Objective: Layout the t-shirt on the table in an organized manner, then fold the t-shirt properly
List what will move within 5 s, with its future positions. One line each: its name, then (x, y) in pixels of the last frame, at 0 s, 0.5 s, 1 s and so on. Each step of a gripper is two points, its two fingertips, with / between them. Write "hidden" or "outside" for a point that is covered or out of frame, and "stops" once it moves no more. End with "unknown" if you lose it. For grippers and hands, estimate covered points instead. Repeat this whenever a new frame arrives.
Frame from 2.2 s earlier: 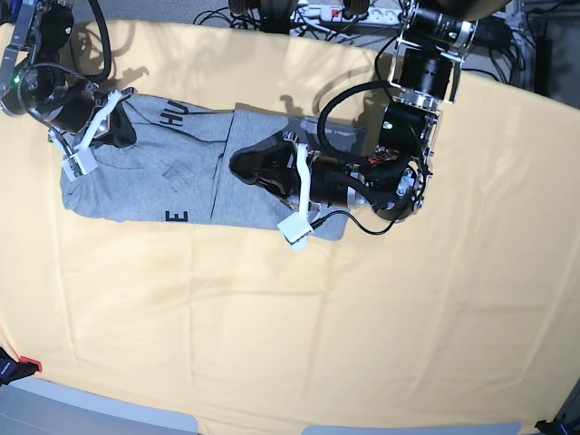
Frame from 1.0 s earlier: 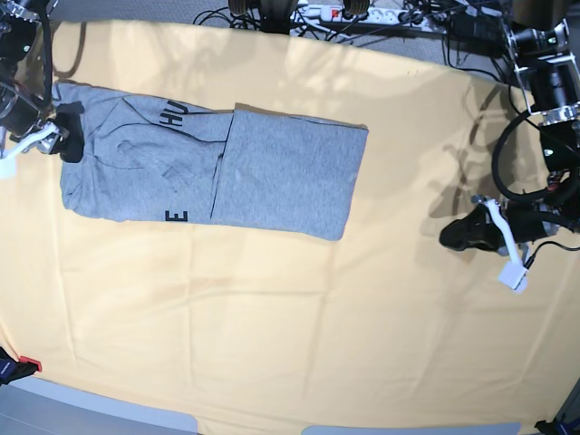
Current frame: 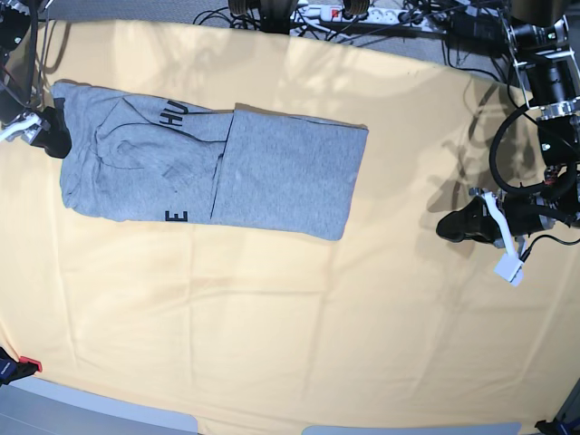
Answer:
grey t-shirt with black lettering: (212, 165) (212, 165) (211, 165) (202, 163) (197, 171) (214, 177) (241, 178) (270, 177) (296, 177) stops
robot's left gripper: (442, 231)/(442, 231) (442, 231)/(442, 231) (442, 231)/(442, 231) (442, 231)/(441, 231) (442, 231)/(441, 231) (442, 232)/(441, 231) (442, 231)/(441, 231) (442, 231)/(441, 231) (440, 231)/(440, 231) (433, 237)/(433, 237) (345, 159)/(345, 159)
robot's right gripper: (67, 153)/(52, 145) (84, 147)/(77, 141) (102, 165)/(95, 161) (79, 164)/(77, 164) (82, 197)/(78, 199) (145, 202)/(140, 207) (247, 189)/(244, 196) (333, 202)/(331, 208) (365, 199)/(352, 258) (320, 147)/(307, 197) (273, 174)/(250, 216)

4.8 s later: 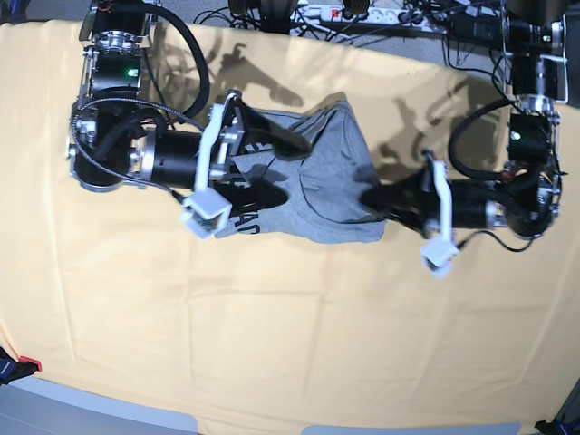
robot's left gripper: (366, 201)/(366, 201) (334, 98)/(334, 97) (342, 116)/(333, 91) (360, 105)/(360, 104) (355, 119)/(341, 86) (351, 116)/(351, 116) (403, 138)/(402, 138) (406, 127)/(400, 113) (375, 121)/(361, 89) (354, 122)/(353, 120) (396, 139)/(395, 138)
robot's right gripper: (305, 152)/(286, 199) (233, 198)/(205, 234) stops

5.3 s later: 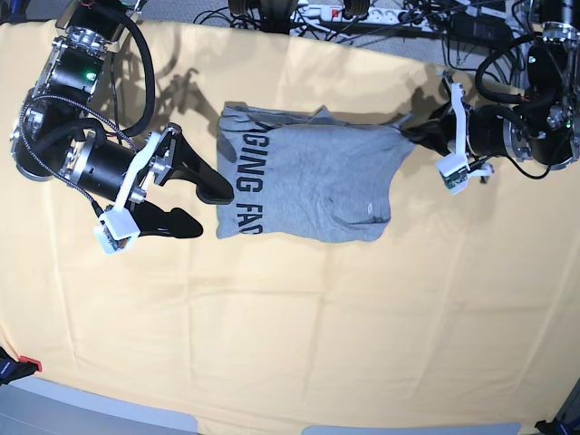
grey t-shirt with black lettering: (306, 173) (303, 172) (303, 171) (303, 171) (300, 177) (294, 199) (291, 213) (297, 207) (302, 185) (303, 173) (302, 173)
robot's left gripper: (407, 131)/(406, 130) (423, 135)/(410, 110) (365, 116)/(365, 115) (331, 96)/(331, 95) (321, 116)/(321, 115) (323, 175)/(323, 175) (339, 197)/(338, 197) (383, 206)/(383, 205) (381, 179)/(381, 179) (380, 178)/(380, 178) (367, 127)/(366, 126)
robot's right gripper: (230, 197)/(202, 233) (229, 197)/(202, 233) (241, 224)/(240, 225) (247, 272)/(246, 273) (238, 225)/(237, 226) (232, 196)/(231, 197) (208, 228)/(207, 229) (232, 215)/(231, 216) (262, 139)/(262, 140) (250, 112)/(249, 113) (175, 140)/(174, 141)

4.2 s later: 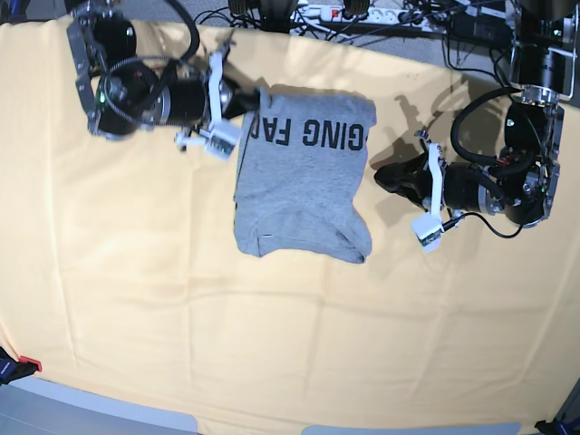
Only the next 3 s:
robot's left gripper: (381, 179)/(381, 179) (381, 175)/(381, 175) (380, 112)/(380, 112) (432, 39)/(432, 38) outside outside outside
robot's right gripper: (268, 96)/(267, 98) (232, 141)/(231, 143) (150, 118)/(149, 119) (161, 0)/(160, 1) outside outside outside

